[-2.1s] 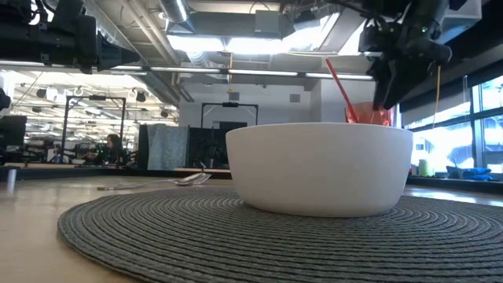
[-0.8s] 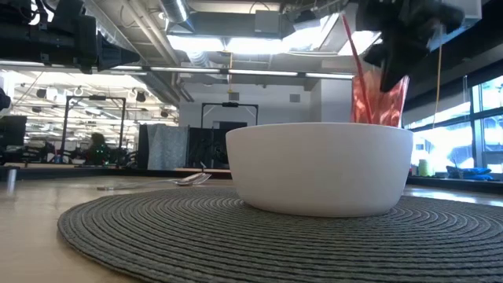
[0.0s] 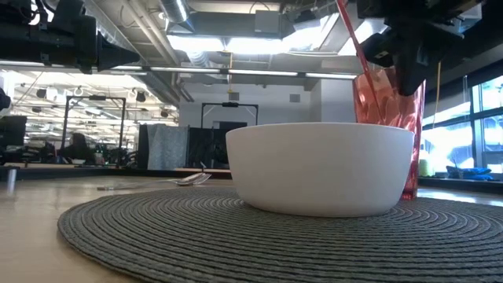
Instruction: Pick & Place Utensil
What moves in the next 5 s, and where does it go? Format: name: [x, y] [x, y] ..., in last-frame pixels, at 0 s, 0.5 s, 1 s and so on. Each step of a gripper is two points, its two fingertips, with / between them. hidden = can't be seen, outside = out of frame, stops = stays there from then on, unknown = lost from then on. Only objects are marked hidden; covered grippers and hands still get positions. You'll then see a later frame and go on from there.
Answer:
robot's left gripper: [140, 57]/[140, 57] [140, 58]/[140, 58] [140, 59]/[140, 59] [140, 59]/[140, 58] [140, 59]/[140, 59] [140, 59]/[140, 59] [140, 59]/[140, 59] [141, 59]/[141, 59] [154, 89]/[154, 89] [176, 109]/[177, 109] [167, 157]/[169, 156]
robot's right gripper: [401, 93]/[399, 94] [398, 83]/[390, 87] [388, 7]/[376, 15] outside outside [412, 19]/[412, 20] [410, 45]/[409, 45] [409, 51]/[409, 51] [402, 62]/[402, 63] [400, 62]/[400, 63] [406, 45]/[406, 46]

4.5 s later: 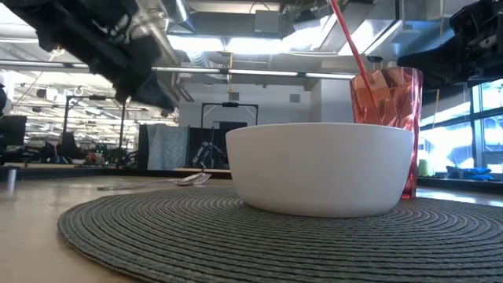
metal spoon: [158, 182] [158, 182] [158, 182] [158, 182] [158, 182] [160, 183] [167, 177] [198, 148] [256, 101] [255, 137] [257, 152]
robot's left gripper: [176, 109]/[177, 109] [167, 157]/[169, 156] [177, 166]/[182, 168] [172, 177]/[176, 179] [166, 185]/[169, 187] [163, 194]/[166, 196] [164, 195]/[164, 195] [196, 139]/[196, 139] [261, 87]/[261, 87] [248, 146]/[248, 146] [259, 143]/[258, 145]
robot's right gripper: [400, 62]/[400, 63] [406, 45]/[406, 46] [406, 45]/[405, 45] [406, 50]/[405, 52] stops

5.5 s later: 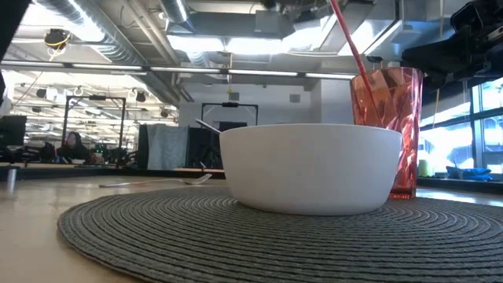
metal fork: [159, 182] [159, 182] [159, 182] [159, 182] [159, 182] [159, 182] [159, 182] [159, 182] [159, 182] [166, 166] [186, 127]
robot's left gripper: [272, 13]/[272, 11] [206, 72]/[206, 72] [161, 138]/[162, 138] [174, 62]/[174, 62] [150, 75]/[150, 74] [164, 122]/[164, 122] [179, 143]/[181, 142] [171, 157]/[179, 154] [170, 180]/[176, 180] [170, 192]/[173, 194] [186, 160]/[186, 160]

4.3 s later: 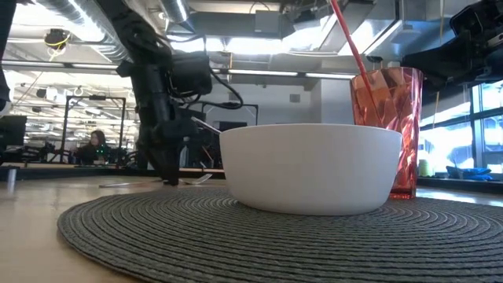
metal fork: [159, 182] [178, 143] [197, 104] [245, 97] [265, 127] [263, 142] [261, 158] stops
robot's left gripper: [168, 192]/[173, 193] [175, 187]/[175, 187] [195, 117]/[195, 117] [253, 98]/[252, 99] [271, 133]/[271, 134] [272, 142]/[270, 143] [275, 132]/[271, 136] [257, 3]/[257, 3] [145, 21]/[145, 21] [125, 6]/[125, 6] [129, 33]/[129, 33]
robot's right gripper: [407, 60]/[405, 61] [407, 60]/[405, 61] [407, 60]/[405, 61] [407, 59]/[405, 61] [407, 59]/[405, 61] [407, 59]/[405, 61] [407, 59]/[405, 61] [413, 48]/[412, 49] [421, 26]/[421, 26] stops

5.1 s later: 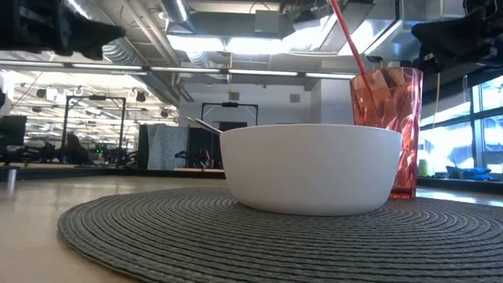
robot's left gripper: [124, 31]/[124, 31] [120, 65]/[120, 65] [115, 60]/[115, 60] [127, 61]/[127, 61] [128, 68]/[128, 68] stops
robot's right gripper: [416, 27]/[416, 27] [407, 43]/[407, 44] [405, 46]/[405, 46] [403, 61]/[403, 61] [405, 57]/[405, 57] [406, 49]/[403, 52] [406, 49]/[403, 52] [405, 56]/[402, 59] stops

